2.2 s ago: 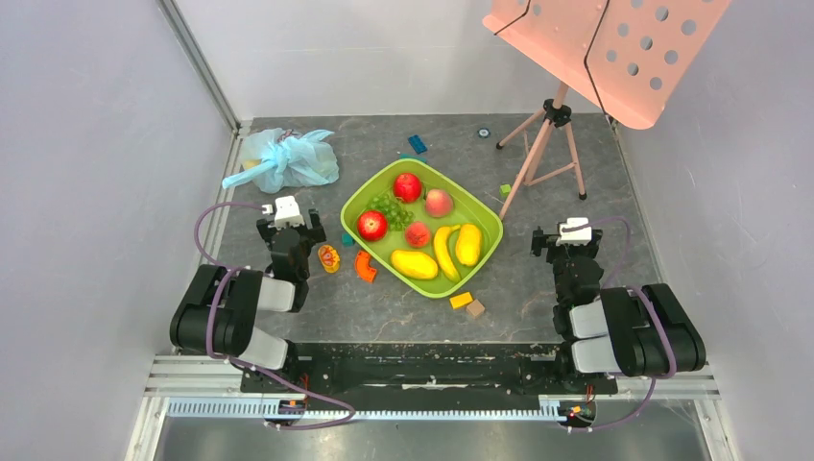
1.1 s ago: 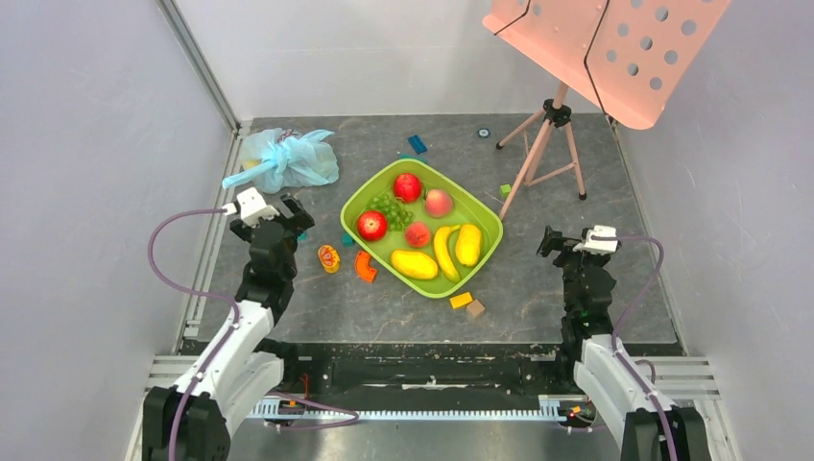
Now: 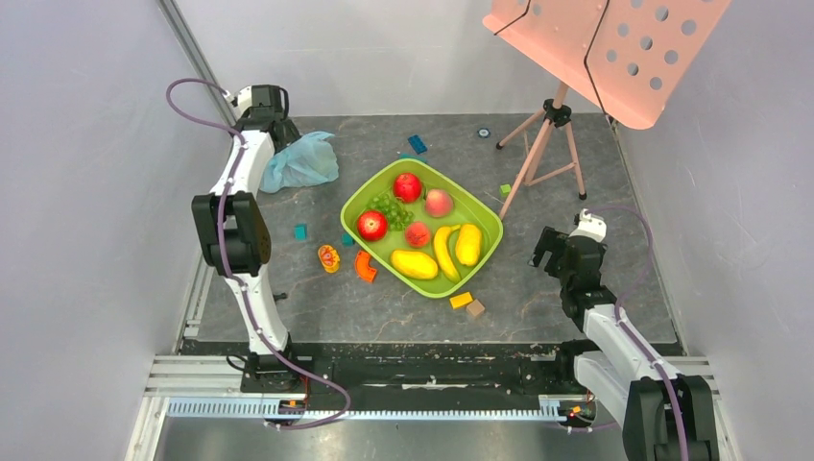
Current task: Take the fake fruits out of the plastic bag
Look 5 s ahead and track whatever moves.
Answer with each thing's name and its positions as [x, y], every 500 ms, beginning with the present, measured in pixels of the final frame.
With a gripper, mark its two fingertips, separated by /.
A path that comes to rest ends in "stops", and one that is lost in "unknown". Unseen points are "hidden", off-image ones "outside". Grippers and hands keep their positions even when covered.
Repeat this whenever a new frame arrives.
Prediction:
light blue plastic bag: [287, 162] [285, 160] [281, 159] [296, 192] [323, 254] [343, 289] [361, 302] [355, 302] stops
robot's left gripper: [259, 158]/[286, 141] [272, 145]/[273, 144] [266, 122]/[266, 122] [268, 143]/[268, 143] [306, 219]/[306, 219] [350, 251]/[350, 251] [379, 255]/[410, 252] [331, 234]/[365, 225] [323, 259]/[351, 247] [323, 271]/[351, 259] [328, 280]/[352, 268]
robot's right gripper: [537, 248]/[571, 259] [534, 248]/[569, 258] [535, 245]/[570, 254] [537, 237]/[573, 244] [528, 229]/[564, 232] [520, 232]/[554, 232] [503, 239]/[535, 231] [435, 277]/[457, 251] [382, 283]/[407, 253] [369, 285]/[394, 257] [363, 287]/[383, 263]

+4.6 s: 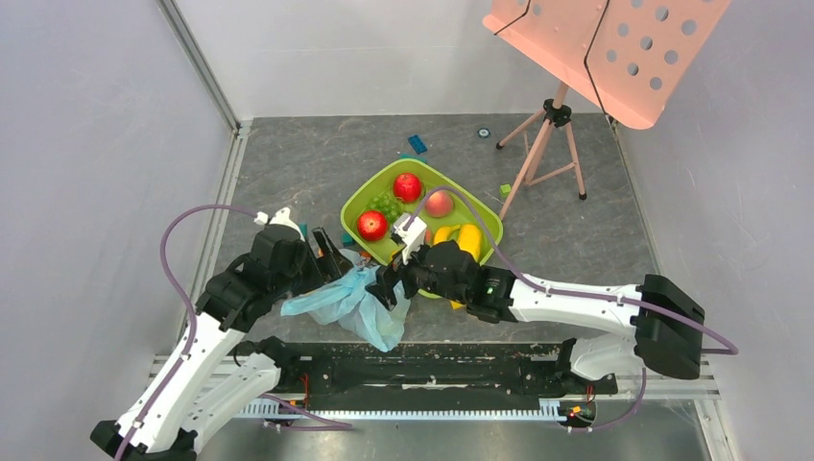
light blue plastic bag: [352, 301] [350, 301] [355, 300] [366, 298] [367, 299] [368, 299] [369, 300] [372, 300] [380, 300] [376, 302] [373, 303]
pale yellow round fruit: hidden hidden [313, 298] [315, 305] [315, 309] [314, 309] [316, 309] [319, 309] [324, 312] stops
robot's left gripper: [323, 276]/[350, 264] [332, 278]/[350, 269] [339, 273]/[339, 273] [328, 274]/[328, 274] [324, 275]/[324, 275] [325, 273]/[325, 273] [326, 272]/[326, 272] [323, 272]/[323, 272] [307, 270]/[332, 262] [334, 245]/[361, 253] [367, 246]/[385, 264]
robot's right gripper: [367, 285]/[392, 257] [364, 285]/[378, 268] [379, 279]/[379, 279] [426, 276]/[426, 276] [423, 286]/[449, 265] [376, 269]/[402, 241] [386, 276]/[392, 269] [424, 273]/[424, 273] [437, 277]/[437, 277] [429, 283]/[429, 283] [427, 285]/[427, 285]

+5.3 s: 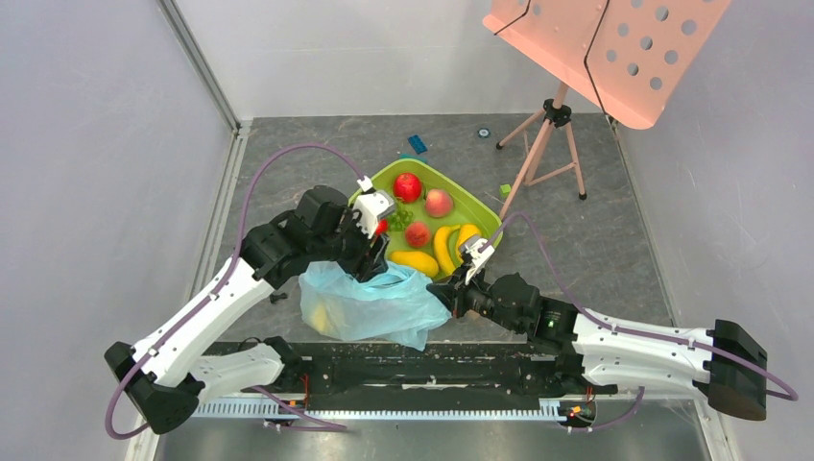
light blue plastic bag: [371, 303] [371, 304] [369, 304] [371, 303] [374, 302] [374, 301] [374, 299] [371, 301] [358, 291] [340, 268] [324, 241]
pale yellow round fruit: [320, 317] [320, 317] [320, 317] [320, 317] [320, 317] [321, 317] [323, 316] [322, 320] [308, 325] [289, 318] [277, 296]
robot's left gripper: [372, 250]/[387, 267] [372, 258]/[386, 274] [377, 267]/[377, 267] [371, 261]/[371, 261] [356, 249]/[356, 249] [351, 248]/[351, 248] [337, 240]/[337, 240] [309, 243]/[309, 243] [294, 230]/[294, 230] [290, 208]/[290, 208] [269, 167]/[269, 167]
robot's right gripper: [427, 285]/[427, 285] [428, 285]/[428, 285] [423, 290]/[432, 280] [401, 282]/[420, 249] [391, 287]/[401, 250] [369, 295]/[371, 258] [371, 271]/[371, 270] [420, 246]/[420, 246] [412, 220]/[412, 220] [396, 193]/[396, 193] [364, 137]/[364, 137]

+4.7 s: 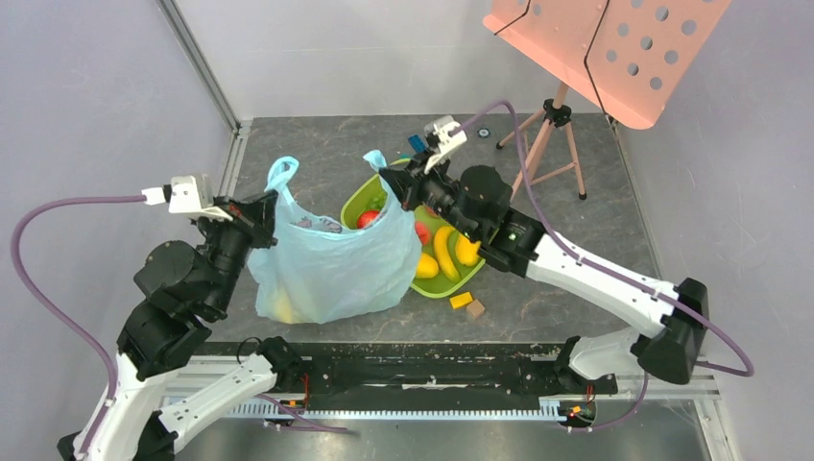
light blue plastic bag: [333, 256] [316, 227] [309, 260] [315, 275] [318, 287] [318, 291] [318, 295] [319, 298] [323, 297] [334, 291] [355, 277]
pale yellow round fruit: [284, 307] [271, 285] [252, 308] [271, 323] [284, 330] [285, 331] [284, 331] [284, 332] [289, 337] [303, 335] [324, 318]
green plastic tray: [422, 227] [422, 227] [422, 227] [422, 227] [422, 227] [422, 227] [422, 227] [422, 227] [422, 227] [429, 216] [448, 201]
red apple: [371, 225] hidden [371, 225] [371, 225] [371, 225] hidden [371, 225] [371, 225] [373, 224] [382, 211] [403, 189]
red pomegranate: hidden [407, 187] hidden hidden [407, 187] [407, 187] [407, 187] [407, 187] [407, 187] [416, 177] [443, 162]
green grapes: [390, 210] [390, 210] [390, 210] [390, 210] [390, 210] [390, 210] [390, 210] [390, 210] [391, 209] [400, 198] [421, 180]
pink peach: [438, 202] [438, 202] hidden hidden [438, 202] [438, 202] [438, 202] [438, 202] [438, 202] [445, 193] [466, 182]
small red peach: [417, 234] [417, 234] [417, 234] hidden hidden hidden [417, 234] [417, 234] [417, 234] [423, 223] [439, 206]
yellow banana: [444, 252] [444, 252] [444, 252] [444, 252] [444, 252] [444, 252] [444, 252] [444, 252] [444, 252] [449, 241] [462, 228]
short yellow mango: [468, 245] [468, 245] [468, 245] [468, 245] hidden [468, 245] [468, 245] [468, 245] [468, 245] [473, 235] [486, 227]
robot's left gripper: [276, 189]/[276, 189] [262, 150]/[262, 150] [264, 197]/[264, 197] [300, 231]/[300, 231] [311, 240]/[311, 240] [313, 250]/[313, 250] [318, 256]/[318, 256] [311, 261]/[311, 261] [301, 262]/[301, 262] [316, 262]/[316, 262] [332, 250]/[332, 250]
robot's right gripper: [382, 168]/[382, 168] [343, 116]/[343, 115] [353, 184]/[353, 184] [380, 235]/[390, 210] [349, 250]/[349, 250] [340, 264]/[340, 264] [321, 288]/[322, 287] [315, 296]/[320, 291] [342, 281]/[349, 276] [369, 258]/[376, 253] [382, 227]/[390, 222]

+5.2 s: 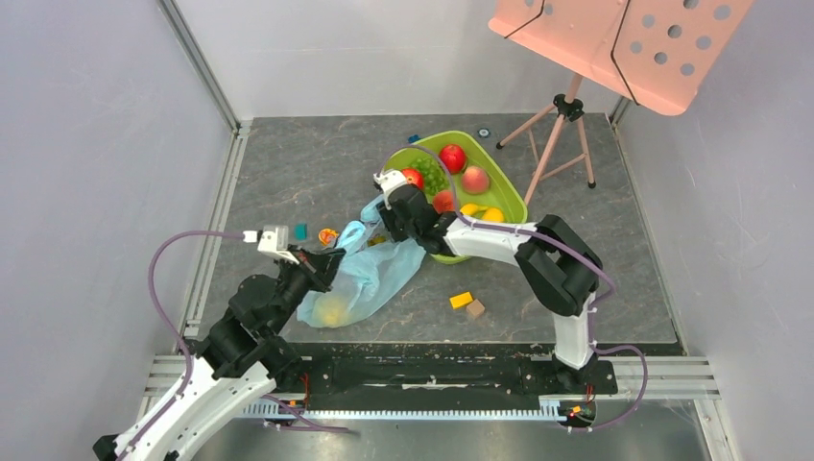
bunch of small red fruits: hidden [374, 281] [374, 283] [374, 283] [374, 283] hidden hidden hidden hidden hidden [359, 274]
robot's left gripper: [344, 248]/[344, 248] [357, 271]/[357, 271] [344, 273]/[357, 284] [336, 216]/[336, 216] [400, 239]/[400, 239] [423, 269]/[423, 269] [416, 271]/[416, 271] [377, 302]/[377, 302] [349, 310]/[349, 310] stops
robot's right gripper: [390, 225]/[398, 220] [414, 267]/[421, 260] [397, 292]/[405, 278] [387, 270]/[388, 269] [390, 262]/[390, 262] [409, 270]/[409, 270] [414, 271]/[414, 271] [401, 281]/[401, 281] [406, 288]/[408, 287] [367, 270]/[376, 264] [368, 238]/[380, 232]

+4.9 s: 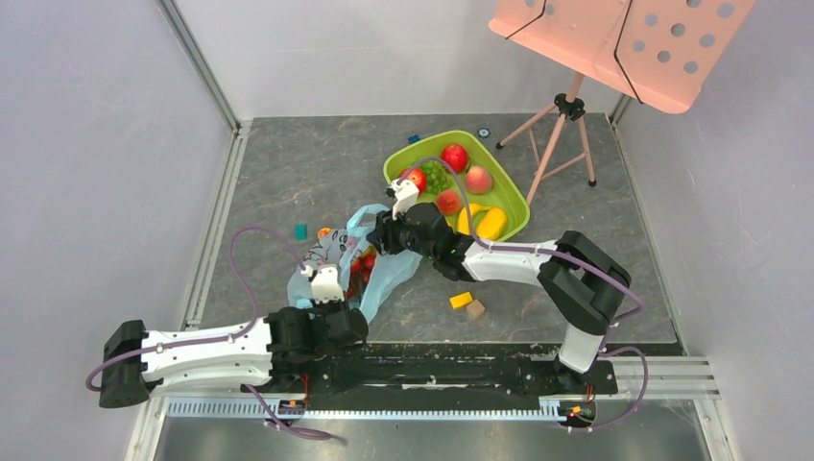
light blue plastic bag: [354, 271] [355, 276] [355, 278] [355, 278] [354, 278] [353, 278] [360, 280] [364, 281] [369, 281] [373, 284] [370, 292]
bunch of small red fruits: [359, 273] [358, 280] [356, 281] [354, 281] [354, 282] [361, 287] [384, 296] [399, 300] [419, 304] [424, 304] [408, 353]
robot's right gripper: [367, 237]/[379, 230] [368, 286]/[378, 277] [356, 289]/[370, 282] [354, 288]/[362, 285] [358, 288]/[359, 288] [371, 282]/[372, 282] [404, 293]/[405, 292] [424, 299]/[425, 298] [451, 312]/[452, 311] [452, 304]/[453, 302] [422, 312]/[422, 312]

